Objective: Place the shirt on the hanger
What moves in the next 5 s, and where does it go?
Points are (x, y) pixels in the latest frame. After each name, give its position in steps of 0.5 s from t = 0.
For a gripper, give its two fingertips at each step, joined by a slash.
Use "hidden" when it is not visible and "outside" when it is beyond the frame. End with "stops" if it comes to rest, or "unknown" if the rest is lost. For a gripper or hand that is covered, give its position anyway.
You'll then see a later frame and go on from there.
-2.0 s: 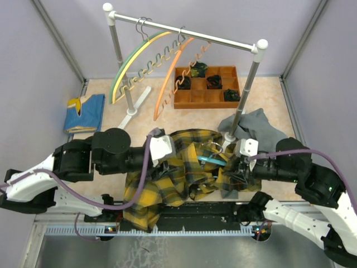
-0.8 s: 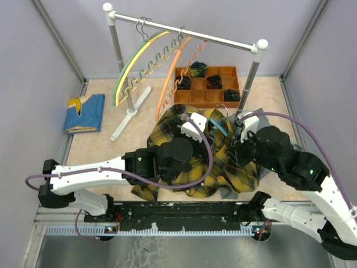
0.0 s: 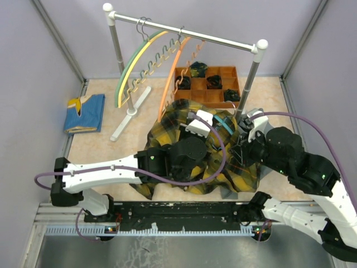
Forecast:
yellow plaid shirt: (202, 150) (209, 146) (222, 136) (214, 121) (216, 114) (215, 116) (214, 117) (214, 117) (214, 117) (214, 117) (211, 118)
teal hanger: (218, 130) (228, 126) (245, 107) (222, 80) (228, 66) (221, 67) (222, 71) stops
orange hanger: (177, 73) (178, 74) (178, 74) (176, 75) (187, 75) (189, 72) (190, 76) (189, 76) (190, 76) (187, 76) (186, 77)
yellow hanger: (143, 64) (144, 64) (145, 65) (145, 65) (146, 64) (147, 64) (150, 68) (152, 68) (153, 68) (156, 68) (159, 68)
green hanger: (141, 63) (141, 63) (141, 63) (142, 64) (142, 63) (143, 63) (144, 66) (143, 67) (148, 68) (151, 67) (153, 66)
robot's left gripper: (198, 124)/(198, 124) (183, 132)/(194, 138) (159, 134)/(173, 140) (156, 142)/(169, 147) (158, 146)/(171, 151) (159, 149)/(172, 154) (156, 152)/(170, 157) (162, 154)/(177, 160) (163, 156)/(177, 161) (161, 156)/(175, 161) (155, 156)/(169, 160)
robot's right gripper: (229, 148)/(231, 147) (236, 145)/(238, 144) (253, 130)/(256, 129) (228, 101)/(231, 100) (233, 86)/(236, 86) (224, 90)/(232, 89) (246, 109)/(266, 104) (240, 152)/(258, 150) (235, 154)/(251, 160) (238, 153)/(240, 154) (210, 143)/(210, 143)

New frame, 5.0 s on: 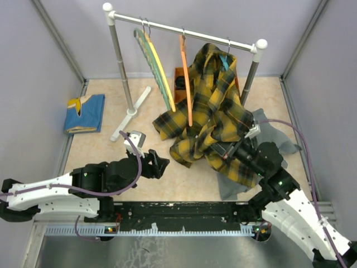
yellow plaid shirt: (211, 118) (190, 120) (189, 116) (189, 116) (189, 116) (187, 110) (188, 108) (194, 113) (195, 116) (196, 115) (197, 112)
teal hanger: (222, 70) (196, 63) (189, 60) (189, 60) (189, 60) (189, 62) (190, 64) (192, 66) (193, 66) (193, 66) (200, 63)
orange hanger: (186, 77) (177, 73) (171, 71) (174, 71) (175, 72) (174, 73) (174, 74) (179, 75) (180, 75) (182, 75) (184, 72)
yellow hanger: (159, 68) (158, 65) (153, 64) (150, 65) (146, 64) (145, 65) (145, 66) (147, 67) (150, 68) (153, 68) (156, 65)
green hanger: (153, 66) (152, 64) (148, 64) (144, 64) (142, 62) (141, 63) (141, 64) (143, 66) (146, 67) (148, 68) (151, 65)
robot's left gripper: (155, 156)/(168, 160) (154, 158)/(167, 161) (168, 164)/(177, 171) (194, 167)/(204, 177) (210, 167)/(221, 174) (159, 155)/(172, 155) (151, 156)/(165, 156) (169, 173)/(184, 176) stops
robot's right gripper: (208, 141)/(208, 141) (178, 112)/(178, 112) (179, 101)/(179, 101) (184, 104)/(184, 104) (187, 104)/(187, 104) (196, 106)/(198, 109) (213, 134)/(221, 137) (234, 135)/(248, 132) (212, 94)/(228, 90) (200, 88)/(211, 85) (207, 79)/(209, 79)

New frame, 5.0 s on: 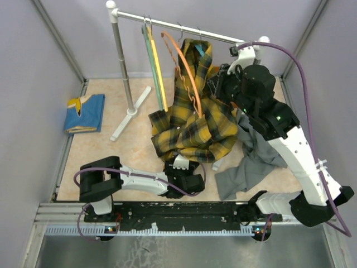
yellow plaid shirt: (197, 112) (204, 111) (205, 111) (205, 119) (204, 121) (204, 121) (205, 121) (206, 121) (208, 122) stops
teal hanger: (201, 63) (225, 68) (224, 69) stops
orange hanger: (185, 71) (186, 74) (181, 74) (177, 75) (177, 75) (176, 75) (175, 75) (174, 75) (174, 75) (176, 75) (179, 75)
yellow hanger: (156, 65) (162, 66) (158, 67) (156, 68) (155, 69) (152, 69) (151, 69) (149, 69) (147, 67) (146, 66) (145, 65)
green hanger: (152, 65) (156, 64) (151, 65) (151, 67) (150, 68) (145, 68) (145, 67) (144, 67) (143, 66) (142, 65) (141, 64)
robot's left gripper: (171, 174)/(186, 175) (162, 165)/(177, 166) (150, 149)/(165, 152) (162, 175)/(180, 179) (173, 195)/(191, 204) (171, 187)/(185, 198) (161, 160)/(174, 162) (151, 144)/(161, 141) (170, 154)/(177, 154) (171, 168)/(183, 171) (146, 162)/(163, 163)
robot's right gripper: (209, 79)/(211, 79) (230, 91)/(232, 91) (228, 93)/(230, 93) (228, 95)/(230, 95) (227, 96)/(229, 96) (225, 102)/(231, 102) (235, 117)/(250, 113) (238, 129)/(251, 125) (236, 134)/(248, 130) (234, 145)/(253, 143) (231, 160)/(248, 161)

